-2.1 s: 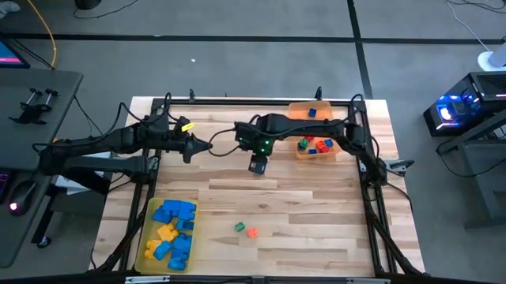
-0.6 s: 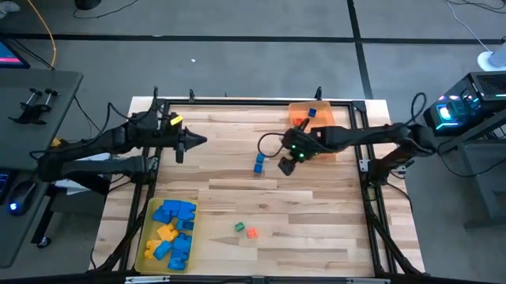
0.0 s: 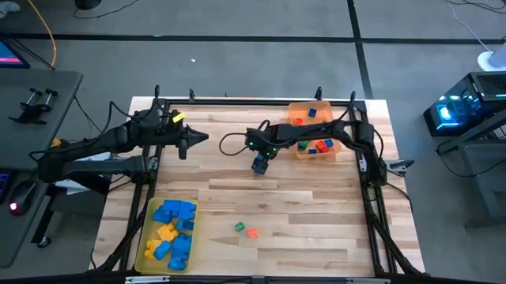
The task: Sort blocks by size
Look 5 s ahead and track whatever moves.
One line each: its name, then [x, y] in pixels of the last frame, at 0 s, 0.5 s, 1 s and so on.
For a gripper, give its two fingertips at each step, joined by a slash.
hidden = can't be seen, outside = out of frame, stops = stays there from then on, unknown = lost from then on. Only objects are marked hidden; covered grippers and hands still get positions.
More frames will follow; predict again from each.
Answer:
small light blue block: [260, 159] hidden hidden hidden [316, 133] stops
robot's right gripper: [258, 164]/[265, 153] [258, 161]/[264, 152] [256, 158]/[260, 154] [310, 130]/[315, 126] [314, 121]/[324, 119] [269, 148]/[275, 142] [253, 175]/[255, 164] [250, 168]/[253, 158] [244, 164]/[247, 154] [251, 168]/[258, 153] [253, 173]/[256, 157]

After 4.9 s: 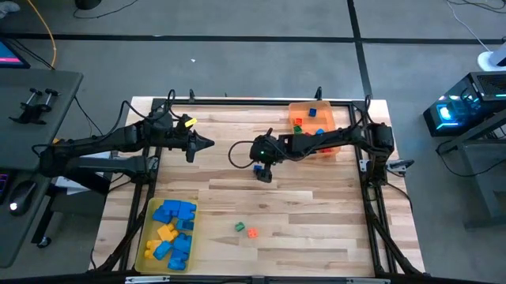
small blue cube: [257, 170] [257, 170] hidden hidden hidden hidden [312, 138] [312, 138] [312, 138] hidden [312, 138]
robot's right gripper: [253, 172]/[256, 155] [255, 178]/[257, 163] [255, 173]/[256, 166] [294, 132]/[298, 127] [316, 130]/[326, 126] [273, 143]/[278, 138] [248, 209]/[246, 195] [244, 232]/[237, 220] [241, 231]/[236, 220] [242, 191]/[241, 187] [309, 128]/[311, 124]

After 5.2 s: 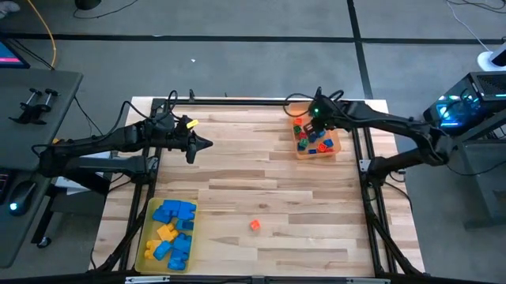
small orange block: [255, 225] [255, 225] [255, 225] [255, 225] hidden hidden hidden hidden hidden hidden [311, 119]
robot's left gripper: [212, 144]/[212, 144] [212, 144]/[212, 144] [212, 144]/[212, 144] [212, 143]/[212, 143] [211, 145]/[211, 145] [211, 147]/[211, 147] [213, 144]/[213, 144] [215, 135]/[215, 135] [216, 131]/[216, 131] [209, 143]/[209, 143] [201, 146]/[201, 146]
robot's right gripper: [315, 123]/[320, 120] [298, 131]/[309, 124] [278, 157]/[286, 151] [258, 232]/[252, 214] [258, 232]/[252, 215] [258, 232]/[250, 217] [253, 215]/[251, 208] [289, 135]/[291, 129] [311, 126]/[322, 119] [306, 122]/[322, 113] [297, 133]/[311, 127]

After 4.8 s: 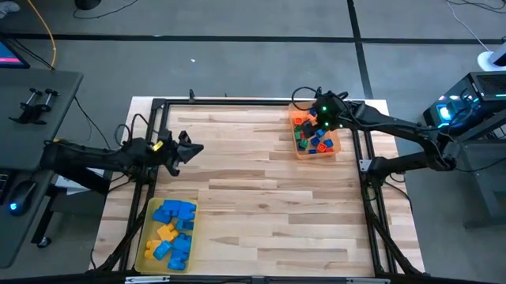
robot's right gripper: [300, 127]/[315, 120] [304, 140]/[318, 133] [304, 154]/[306, 152] [305, 167]/[305, 167] [320, 156]/[320, 156] [315, 160]/[315, 160] [311, 172]/[311, 172] [320, 162]/[320, 162] stops

